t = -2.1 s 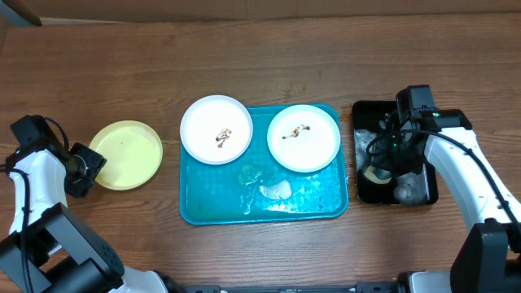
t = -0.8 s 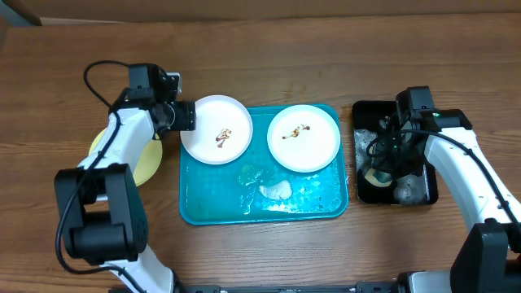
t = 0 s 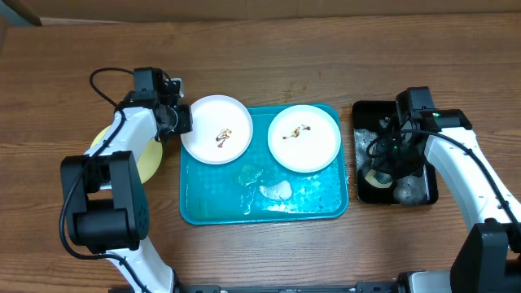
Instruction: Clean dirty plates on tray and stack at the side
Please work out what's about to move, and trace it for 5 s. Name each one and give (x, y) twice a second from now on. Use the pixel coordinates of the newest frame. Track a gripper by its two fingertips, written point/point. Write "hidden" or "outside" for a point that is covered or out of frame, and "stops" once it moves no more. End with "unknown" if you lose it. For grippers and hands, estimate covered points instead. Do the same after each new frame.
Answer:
white plate: (217, 129) (217, 124) (217, 128) (220, 151) (231, 172) (241, 183) stops
yellow-green sponge: (379, 176) (379, 176) (379, 176) (378, 178) (332, 172) (269, 173) (242, 184) (245, 183) (257, 177) (280, 167) (308, 154)
robot's left gripper: (183, 122)/(188, 122) (185, 126)/(185, 126) (185, 131)/(185, 131) (184, 156)/(184, 156) (202, 181)/(202, 181) (207, 194)/(207, 194) stops
robot's right gripper: (381, 170)/(382, 170) (381, 170)/(382, 170) (381, 170)/(382, 170) (381, 170)/(382, 171) (339, 171)/(340, 171) (263, 168)/(263, 168) (242, 188)/(242, 188) (245, 190)/(245, 190) (261, 176)/(261, 176) (266, 150)/(267, 150) (312, 148)/(312, 148)

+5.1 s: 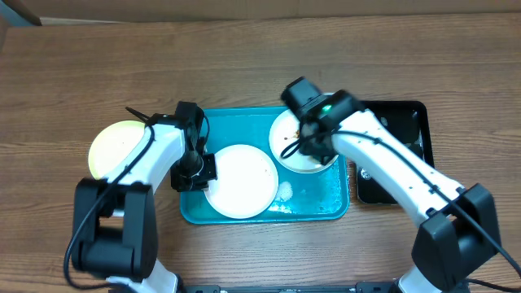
white plate: (241, 181) (230, 166) (218, 150) (210, 138) (211, 142) (211, 143) stops
yellow-green sponge: (313, 151) (338, 158) (363, 165) (381, 170) (371, 164) (380, 174) (385, 179) (395, 157) (390, 171) (387, 178) (385, 182)
black water tub: (395, 152) (395, 152) (395, 152) (394, 151) (388, 147) (396, 154) (401, 155) (403, 157) stops
robot's left gripper: (205, 190)/(205, 190) (175, 160)/(175, 160) (160, 146)/(160, 146) (176, 140)/(176, 140) (177, 143)/(177, 143) stops
robot's right gripper: (325, 146)/(326, 146) (376, 138)/(376, 138) (394, 154)/(394, 154) (384, 166)/(384, 166) (374, 162)/(374, 162) (385, 171)/(385, 171) (391, 175)/(391, 175) (403, 147)/(403, 147) (396, 167)/(396, 167) (387, 175)/(387, 175) (387, 176)/(387, 176)

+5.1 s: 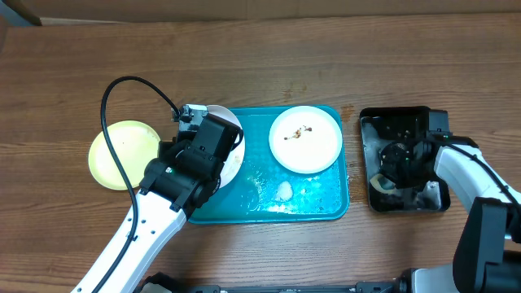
white plate: (211, 147) (212, 132) (212, 124) (213, 123) (212, 123) (212, 125) (213, 137) (185, 131) (163, 140) (140, 149) (126, 154)
robot's left gripper: (177, 146)/(177, 146) (172, 120)/(172, 120) (194, 114)/(194, 114) (196, 112)/(196, 112) (194, 112)/(194, 112) (195, 112)/(195, 112) (189, 128)/(189, 128) (142, 139)/(142, 139) (104, 167)/(105, 167) (85, 183)/(97, 166) (140, 151)/(156, 138)

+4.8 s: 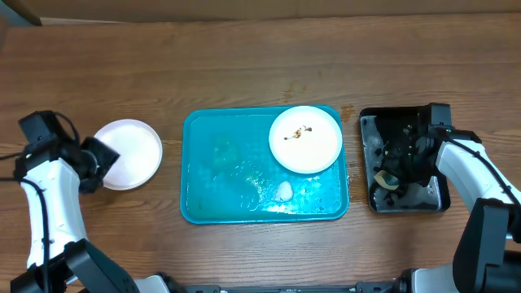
white plate: (305, 139) (305, 139) (305, 139) (305, 139) (295, 154) (288, 164) (288, 167) (288, 170) stops
yellow-green sponge: (387, 177) (387, 177) (387, 177) (387, 177) (387, 177) (373, 174) (338, 164) (303, 154) (280, 151) (275, 156) (272, 160)
robot's left gripper: (104, 172)/(117, 155) (206, 123)/(226, 120) (260, 150)/(280, 148) (275, 168)/(294, 163) (266, 176)/(270, 174) (252, 172)/(252, 172) stops
robot's right gripper: (392, 172)/(392, 172) (392, 172)/(392, 172) (392, 172)/(392, 172) (392, 172)/(392, 172) (392, 172)/(392, 172) (389, 174)/(389, 174) (386, 143)/(386, 143) (312, 142)/(312, 142) (277, 152)/(277, 152) (272, 156)/(272, 156) (266, 163)/(266, 163)

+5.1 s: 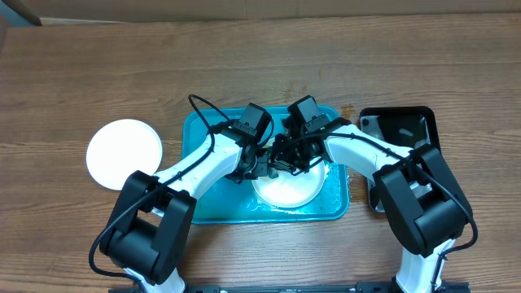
white plate: (288, 172) (289, 173) (289, 173) (289, 173) (282, 175) (266, 179) (257, 166) (252, 187) (250, 200) stops
yellow-green sponge: (272, 161) (292, 162) (307, 160) (320, 149) (345, 143) (387, 147) (390, 159) (390, 162) stops
robot's left gripper: (252, 173)/(252, 173) (252, 173)/(252, 173) (252, 174)/(252, 174) (252, 174)/(253, 174) (252, 175)/(252, 175) (229, 178)/(229, 178) (222, 148)/(222, 148) (219, 174)/(219, 174) (213, 193)/(213, 193) (210, 198)/(210, 198) (211, 194)/(211, 194)
robot's right gripper: (270, 165)/(270, 165) (294, 166)/(294, 166) (310, 162)/(311, 162) (322, 150)/(322, 150) (351, 137)/(351, 137) (395, 140)/(396, 140) (396, 153)/(397, 153) stops

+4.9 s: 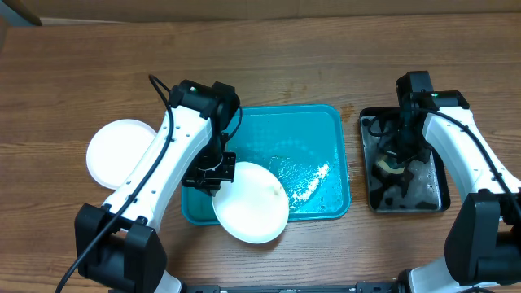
white plate: (250, 203) (227, 183) (210, 145) (218, 120) (222, 112) (221, 112) (221, 112) (220, 112) (187, 120) (153, 135) (125, 141)
yellow-green sponge: (390, 164) (390, 164) (390, 163) (390, 163) (389, 164) (388, 154) (379, 158) (377, 150) stops
robot's left gripper: (212, 195)/(212, 195) (193, 181)/(193, 181) (176, 138)/(176, 138) (198, 119)/(198, 119) (203, 116)/(203, 116) (202, 116)/(202, 116) (202, 116)/(202, 116) (200, 118)/(200, 118) (161, 128)/(161, 127) (119, 138)/(120, 138) (88, 156)/(88, 156)
robot's right gripper: (397, 156)/(397, 156) (397, 156)/(397, 156) (397, 155)/(397, 155) (396, 153)/(396, 153) (395, 156)/(396, 156) (393, 145)/(393, 145) (384, 149)/(398, 151) (384, 142)/(409, 146) (390, 143)/(419, 149) stops

